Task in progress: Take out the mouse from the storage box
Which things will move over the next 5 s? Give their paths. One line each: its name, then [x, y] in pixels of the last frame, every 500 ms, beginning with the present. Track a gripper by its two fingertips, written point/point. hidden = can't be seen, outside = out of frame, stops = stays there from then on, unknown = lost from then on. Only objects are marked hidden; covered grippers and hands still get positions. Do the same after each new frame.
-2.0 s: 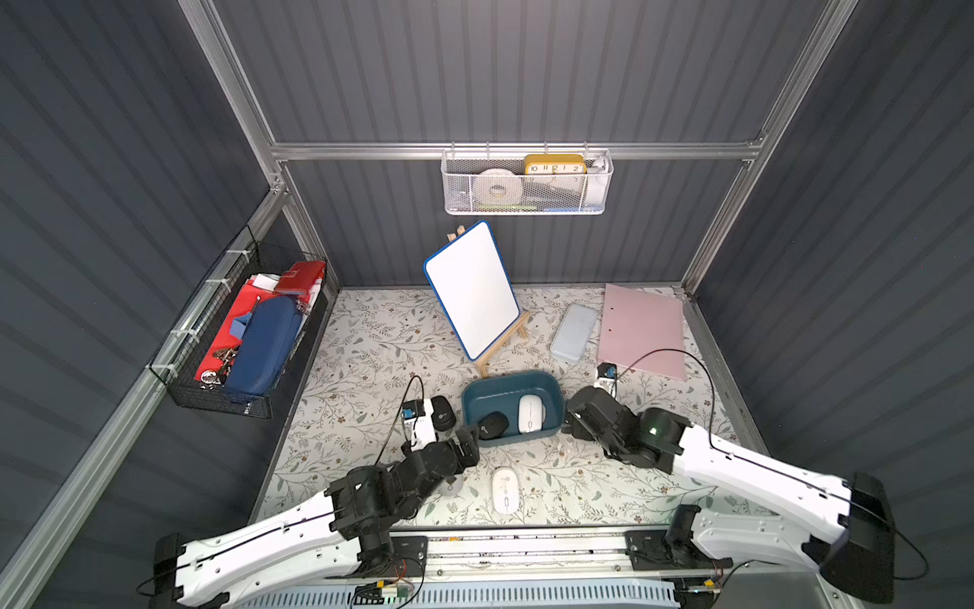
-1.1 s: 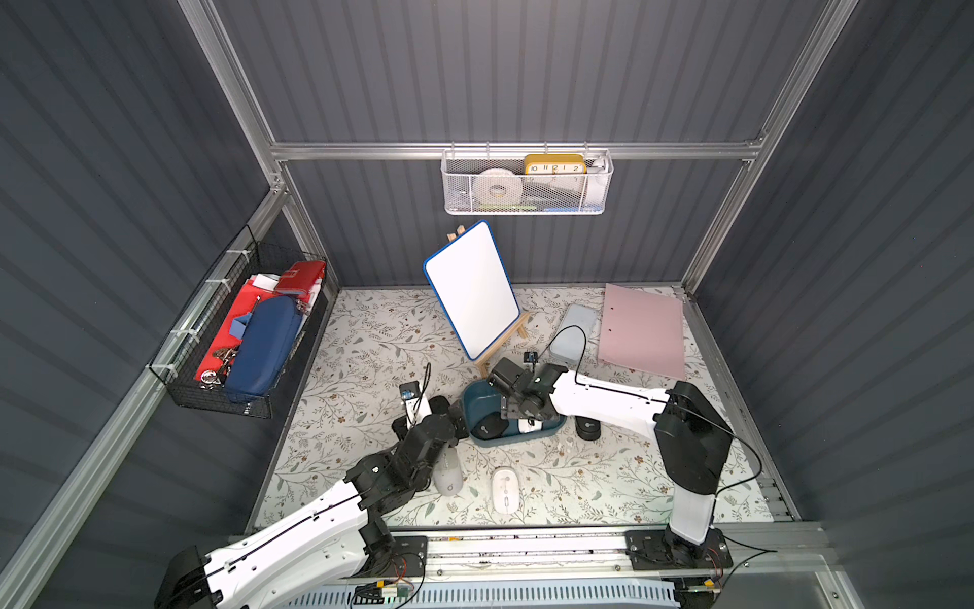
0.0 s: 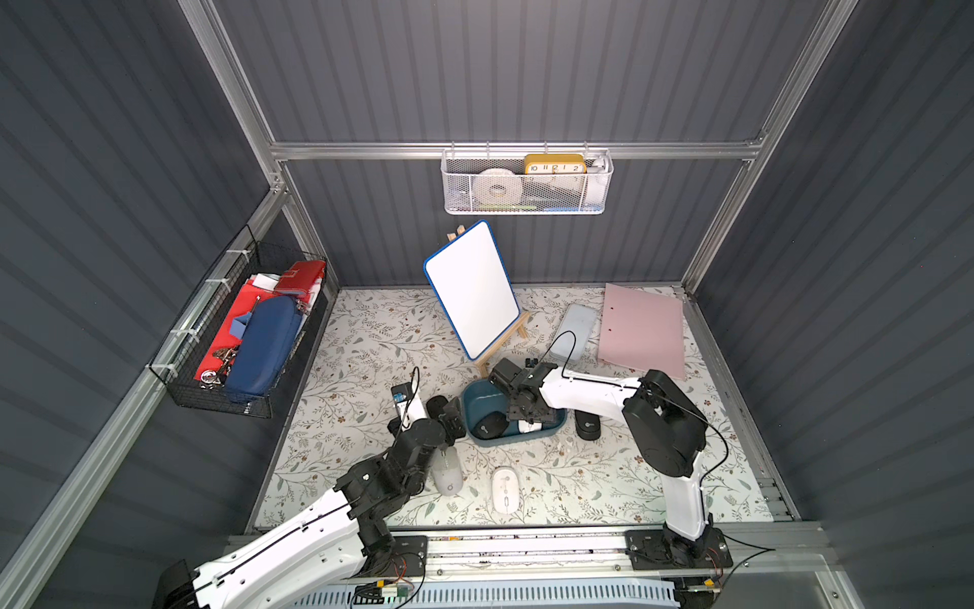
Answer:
white computer mouse: [531, 413] [531, 410] [536, 399] [555, 385] [572, 379] stops
left gripper: [394, 425]/[455, 405] [395, 425]/[455, 405] [396, 425]/[455, 405] [396, 425]/[455, 405] [397, 425]/[456, 406] [398, 425]/[458, 407] [406, 421]/[463, 409] [425, 413]/[477, 411] [490, 398]/[523, 407] [488, 415]/[517, 429] [485, 422]/[511, 436]
right gripper: [517, 417]/[543, 417] [517, 413]/[543, 413] [523, 399]/[549, 400] [543, 384]/[568, 388] [559, 377]/[585, 382] [561, 379]/[588, 386] [560, 378]/[591, 388] [562, 377]/[595, 384] [577, 394]/[585, 372] [581, 408]/[587, 382] [581, 410]/[587, 382]

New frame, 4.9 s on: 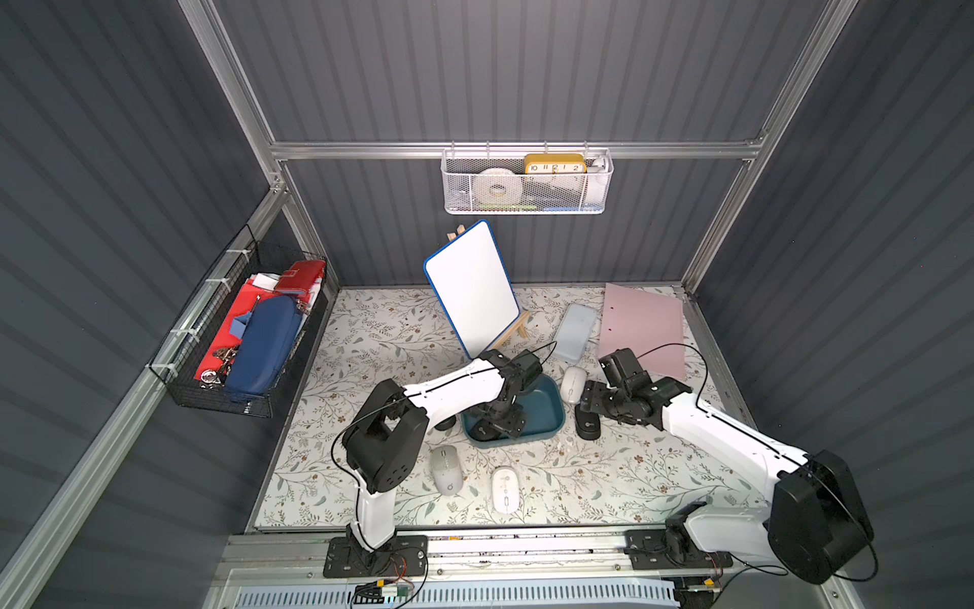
black computer mouse: [489, 426] [487, 428] [484, 420] [482, 419] [483, 419] [486, 417] [492, 408] [498, 398] [500, 394] [503, 389] [528, 402]
left gripper: [485, 422]/[511, 435] [481, 426]/[507, 437] [478, 411]/[507, 419] [473, 414]/[503, 423] [471, 417]/[499, 425] [474, 414]/[500, 420] [480, 405]/[506, 410] [486, 397]/[512, 400] [487, 391]/[514, 395] [489, 386]/[517, 392] [514, 397]/[540, 407]
right gripper: [581, 410]/[587, 382] [581, 411]/[587, 384] [581, 412]/[589, 385] [581, 413]/[589, 385] [583, 412]/[591, 384] [588, 411]/[596, 384] [596, 415]/[605, 389] [601, 420]/[609, 393] [601, 421]/[610, 394] [606, 421]/[615, 393] [615, 422]/[624, 394]

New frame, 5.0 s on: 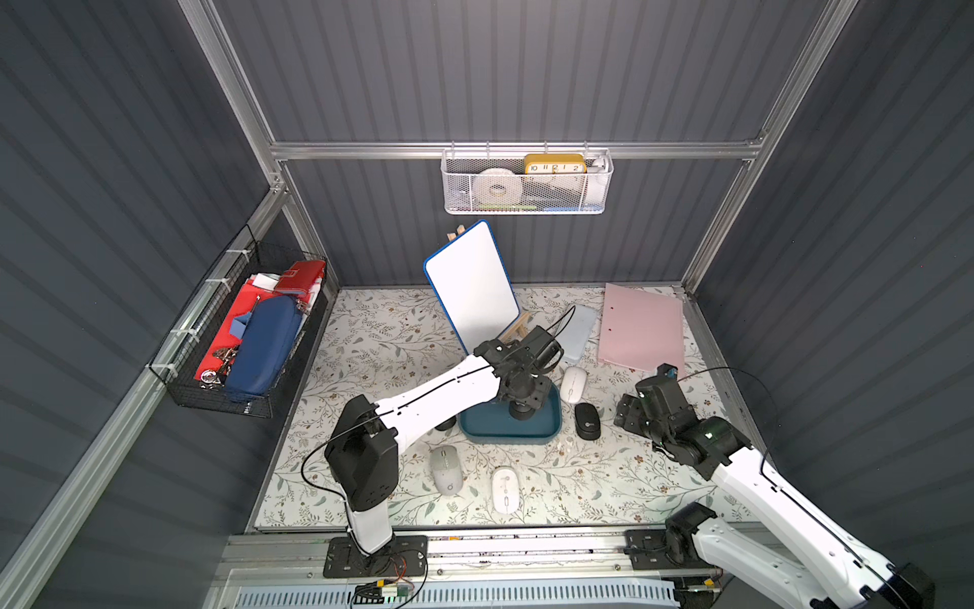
black computer mouse: [528, 402] [555, 448] [562, 475] stops
left gripper: [514, 397]/[540, 407] [541, 442]/[568, 455] [549, 469]/[576, 484] [549, 476]/[579, 492] [546, 472]/[587, 495] [551, 437]/[577, 448] [391, 365]/[453, 356] [348, 378]/[402, 359] [340, 390]/[389, 369] [339, 380]/[389, 359] [335, 375]/[382, 349]
right gripper: [615, 422]/[624, 394] [636, 426]/[649, 399] [660, 431]/[673, 405] [671, 435]/[683, 408] [671, 435]/[683, 408] [659, 428]/[671, 402] [641, 403]/[657, 378] [642, 403]/[656, 375] [641, 405]/[653, 373] [622, 379]/[688, 382] [619, 379]/[679, 385]

